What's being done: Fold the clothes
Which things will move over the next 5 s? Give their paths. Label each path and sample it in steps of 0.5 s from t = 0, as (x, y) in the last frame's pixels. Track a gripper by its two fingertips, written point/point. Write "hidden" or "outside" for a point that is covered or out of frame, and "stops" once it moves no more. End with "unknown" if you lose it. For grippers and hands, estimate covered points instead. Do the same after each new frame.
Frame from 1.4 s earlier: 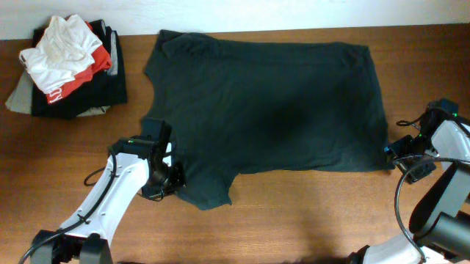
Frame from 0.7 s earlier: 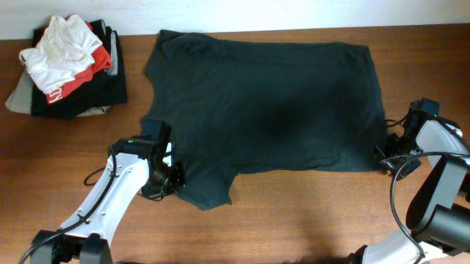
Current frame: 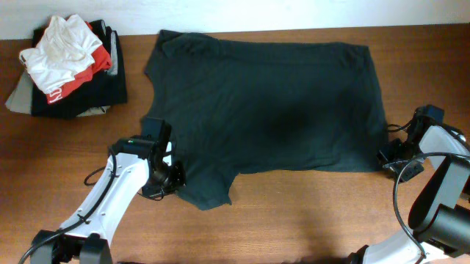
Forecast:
dark green T-shirt: (263, 111) (262, 114) (261, 117) (261, 118) (260, 114) (257, 106) stops
robot's left gripper: (177, 190)/(177, 190) (177, 190)/(177, 190) (176, 190)/(176, 190) (170, 193)/(170, 193) (157, 164)/(157, 164) (159, 133)/(159, 133) (160, 117)/(160, 117) (158, 114)/(158, 114) (140, 117)/(169, 105) (146, 49)/(181, 43) (150, 66)/(178, 59)
robot's right gripper: (380, 164)/(391, 178) (383, 169)/(387, 173) (384, 172)/(384, 172) (383, 180)/(383, 180) (396, 155)/(396, 156) (377, 107)/(377, 107) (378, 105)/(378, 105) (375, 100)/(375, 100) (361, 93)/(383, 115) (374, 46)/(405, 64) (353, 62)/(386, 76)

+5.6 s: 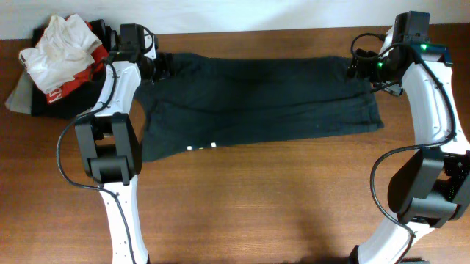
dark green T-shirt: (257, 102) (257, 102) (257, 102) (257, 102) (257, 103) (257, 104) (257, 108) (257, 112) (258, 114) stops
robot's left gripper: (156, 74)/(178, 67) (163, 69)/(167, 68) (164, 68)/(164, 68) (164, 68)/(164, 68) (164, 69)/(164, 69) (162, 74)/(162, 74) (152, 71)/(152, 71) (148, 88)/(148, 88) (153, 117)/(153, 117) (155, 136)/(155, 136) (141, 145)/(157, 142)
robot's right gripper: (348, 71)/(379, 83) (349, 62)/(381, 75) (337, 65)/(365, 76) (336, 74)/(357, 84) (344, 73)/(353, 78) (357, 75)/(357, 75) (373, 70)/(373, 70) (384, 85)/(385, 85) (383, 101)/(383, 101) (383, 115)/(383, 115) (376, 112)/(406, 129)

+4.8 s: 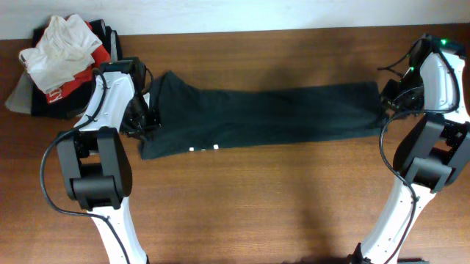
dark green T-shirt: (259, 117) (259, 117) (261, 117) (254, 121) (247, 125) (242, 128) (241, 128) (240, 128) (240, 128) (248, 128) (248, 128)
robot's left gripper: (149, 140)/(153, 140) (134, 114)/(149, 110) (183, 117)/(183, 117) (171, 129)/(171, 129) (139, 148)/(139, 148) (104, 132)/(119, 124) (120, 131)/(152, 115) (121, 129)/(152, 113) stops
robot's right gripper: (382, 114)/(390, 119) (389, 94)/(415, 111) (356, 109)/(357, 109) (355, 124)/(355, 124) (358, 133)/(359, 133) (369, 98)/(401, 113) (352, 114)/(375, 125) (342, 120)/(349, 124) (343, 122)/(344, 122) (360, 125)/(361, 126) (357, 107)/(357, 107)

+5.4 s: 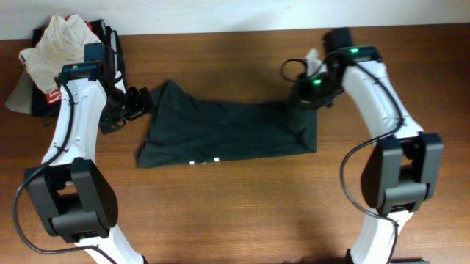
robot's left gripper: (123, 127)/(154, 112) (124, 127)/(155, 112) (124, 126)/(155, 111) (124, 126)/(155, 111) (124, 126)/(155, 111) (124, 124)/(155, 109) (124, 124)/(155, 109) (128, 120)/(159, 107) (117, 126)/(144, 111) (137, 131)/(158, 117) (154, 129)/(175, 118)
robot's right gripper: (290, 103)/(291, 104) (248, 114)/(263, 114) (255, 115)/(268, 116) (239, 135)/(246, 135) (232, 138)/(236, 138) (329, 86)/(359, 104) (367, 93)/(396, 116) (380, 96)/(412, 118) stops

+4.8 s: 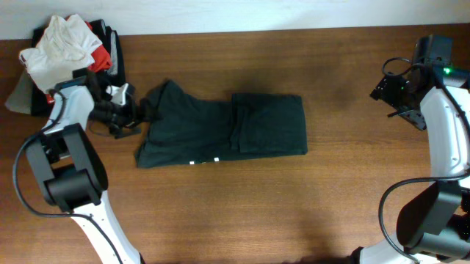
dark green T-shirt: (220, 127) (221, 127) (222, 126) (223, 126) (218, 125) (196, 125) (210, 125) (229, 125) (231, 126) (242, 127) (245, 126)
robot's left gripper: (142, 130)/(163, 118) (156, 129)/(178, 119) (157, 129)/(179, 119) (161, 126)/(175, 120) (176, 124)/(176, 124) (139, 114)/(139, 114) (184, 100)/(184, 100) (227, 102)/(227, 102) (244, 117)/(245, 117) (259, 119)/(260, 120) (274, 128)/(285, 132)

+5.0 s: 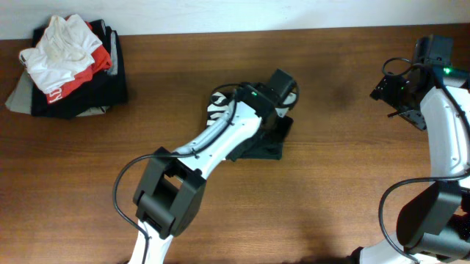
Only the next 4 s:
robot's left gripper: (274, 128)/(285, 132) (229, 71)/(252, 76) (225, 103)/(246, 101) (241, 98)/(256, 97) (255, 106)/(270, 107) (268, 102)/(270, 102) (292, 112)/(293, 113) (262, 62)/(284, 68) (210, 91)/(222, 91)

